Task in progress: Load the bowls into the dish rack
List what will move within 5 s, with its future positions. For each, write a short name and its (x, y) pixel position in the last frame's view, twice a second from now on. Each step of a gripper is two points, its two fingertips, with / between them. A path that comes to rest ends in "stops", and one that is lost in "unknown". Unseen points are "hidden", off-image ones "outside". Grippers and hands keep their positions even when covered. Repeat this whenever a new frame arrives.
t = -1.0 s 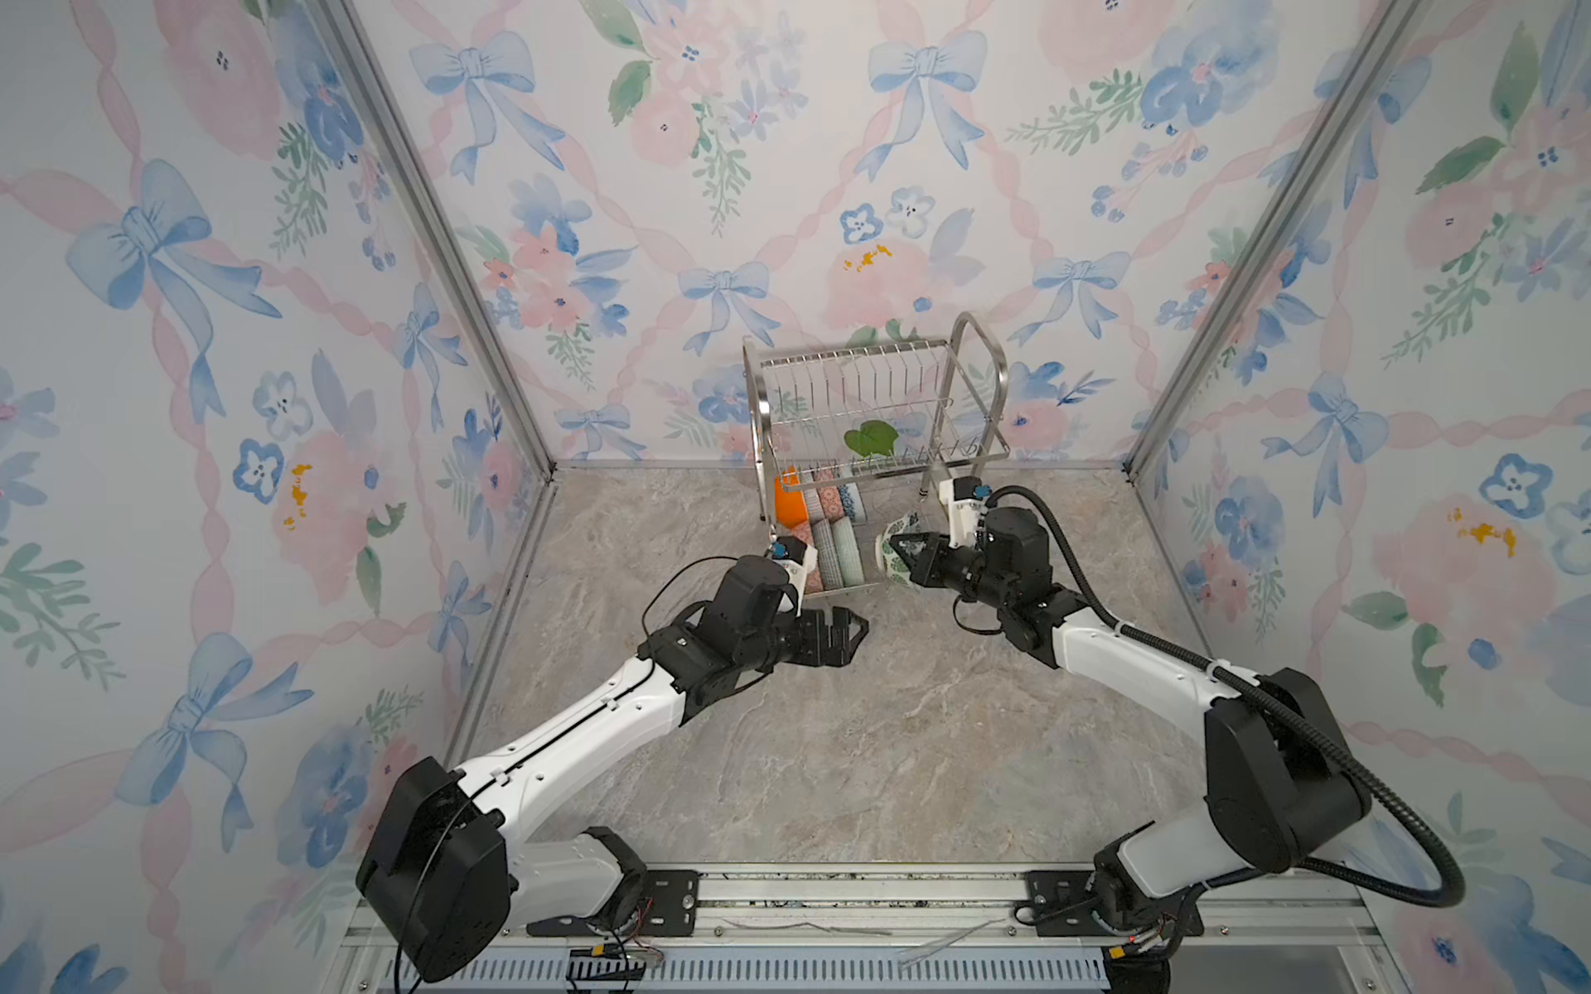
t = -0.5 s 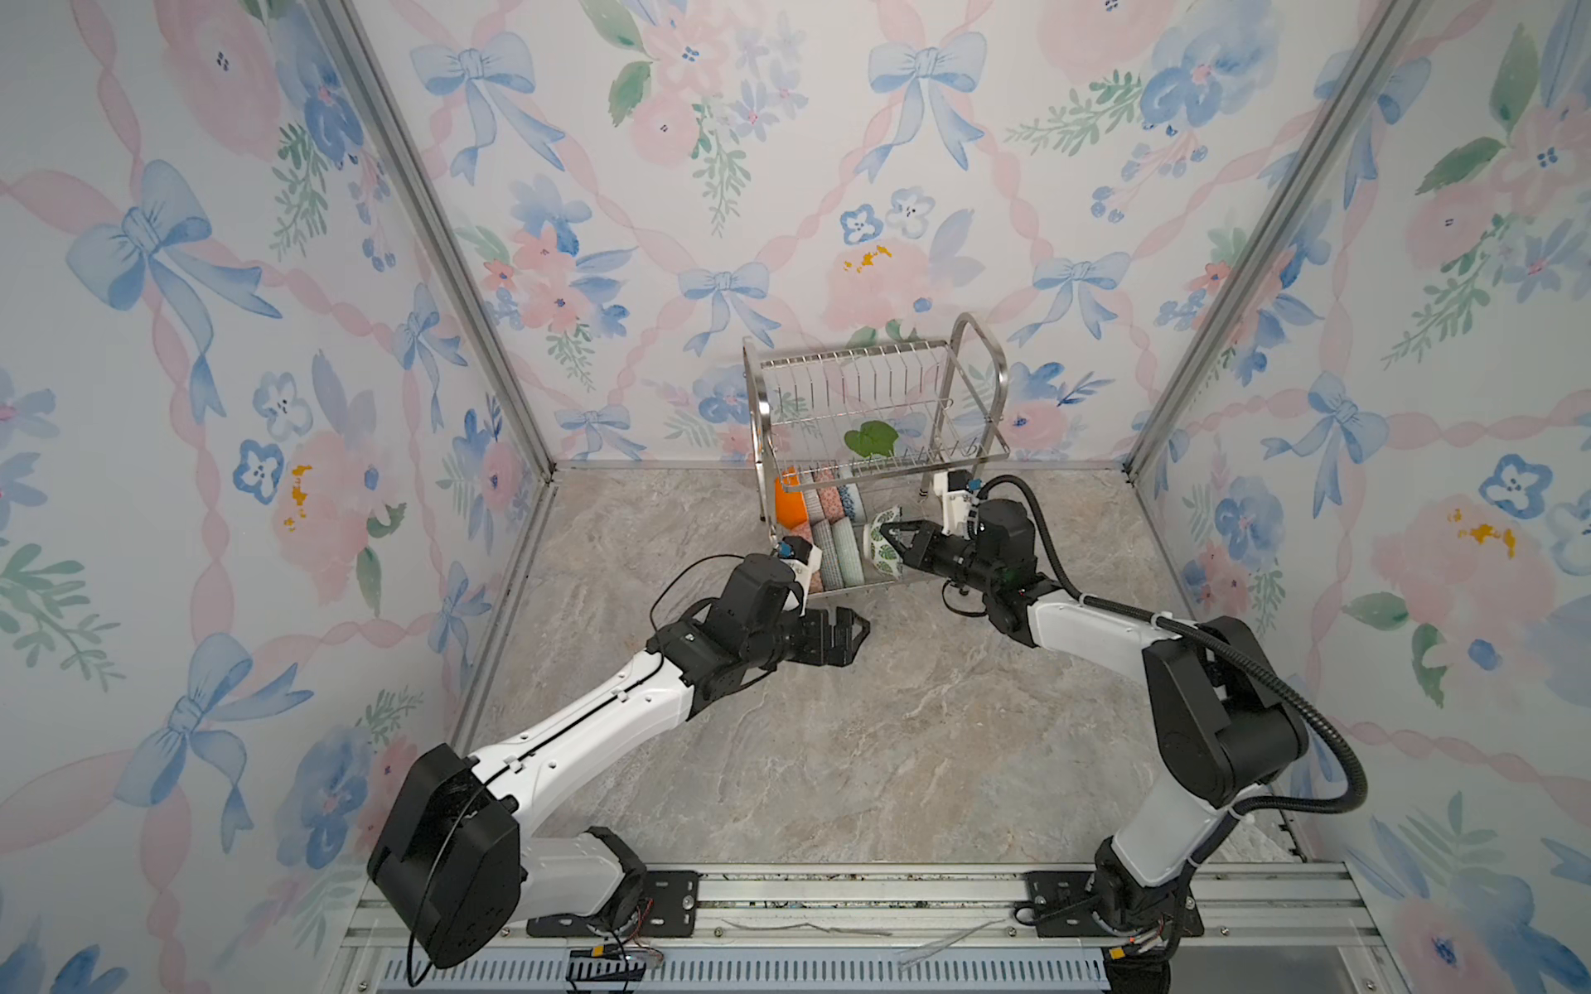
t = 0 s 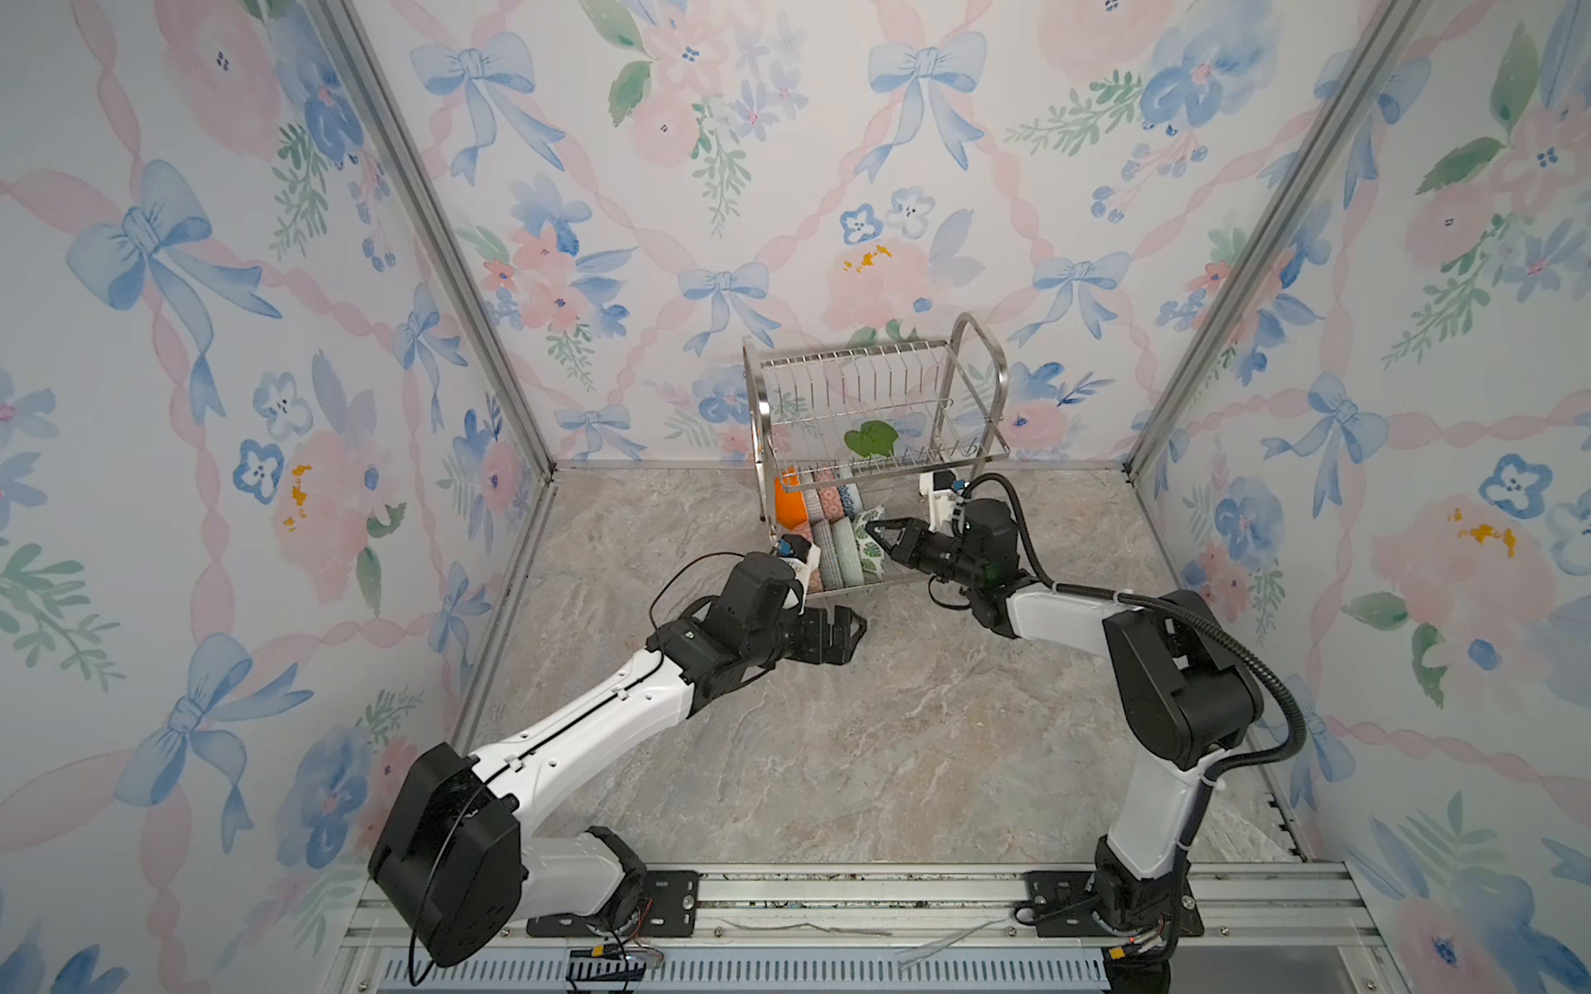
robot's left gripper: (808, 618)/(865, 625) (801, 614)/(858, 620) (798, 612)/(856, 618) (797, 612)/(854, 617) (797, 612)/(854, 618) (796, 612)/(853, 618) (794, 611)/(851, 616) (793, 611)/(850, 616) (790, 611)/(847, 616) (777, 602)/(834, 605) (733, 589)/(791, 584)
robot's right gripper: (869, 524)/(870, 525) (863, 521)/(864, 522) (861, 519)/(862, 520) (858, 526)/(858, 527) (857, 530)/(858, 531) (850, 537)/(852, 537) (848, 540)/(851, 539) (848, 545)/(854, 545) (852, 548)/(860, 548) (860, 556)/(871, 555) (890, 557)/(904, 555)

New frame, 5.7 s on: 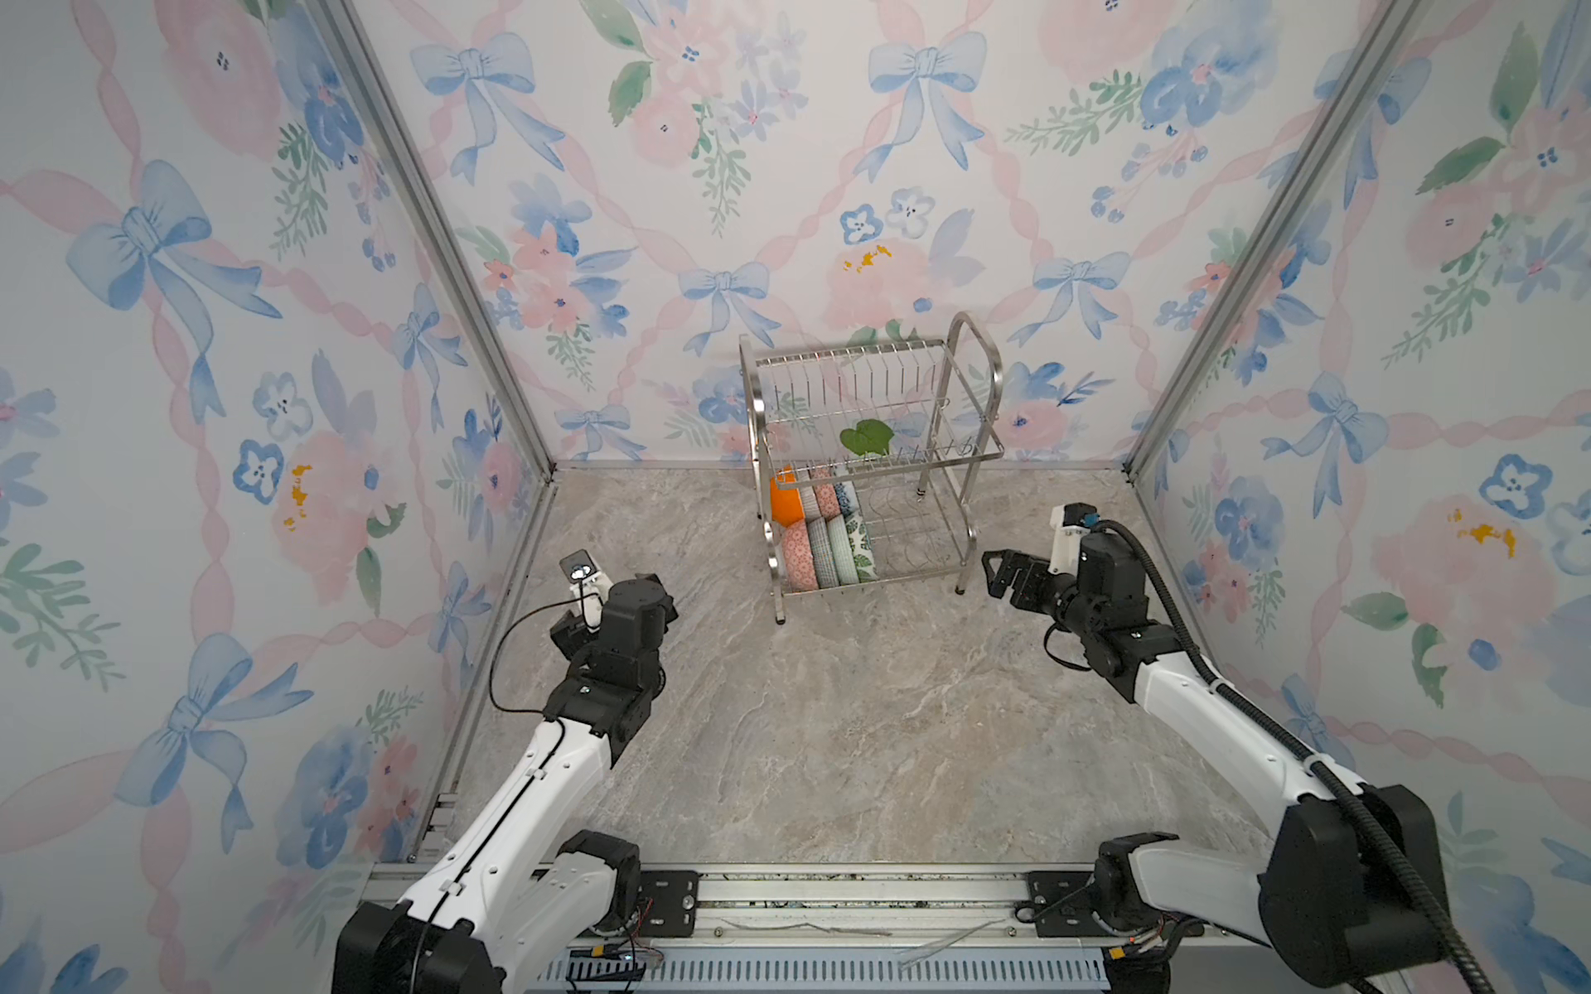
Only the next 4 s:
robot's left gripper: (574, 611)/(639, 577) (546, 648)/(603, 614) (562, 630)/(622, 602) (598, 604)/(661, 592) (609, 598)/(671, 592) (598, 611)/(660, 602) (609, 604)/(671, 599) stops
robot's right gripper: (986, 556)/(1036, 568) (1064, 576)/(1125, 603) (1079, 600)/(1143, 625) (1076, 607)/(1141, 628) (1067, 597)/(1132, 615) (1040, 603)/(1105, 612) stops

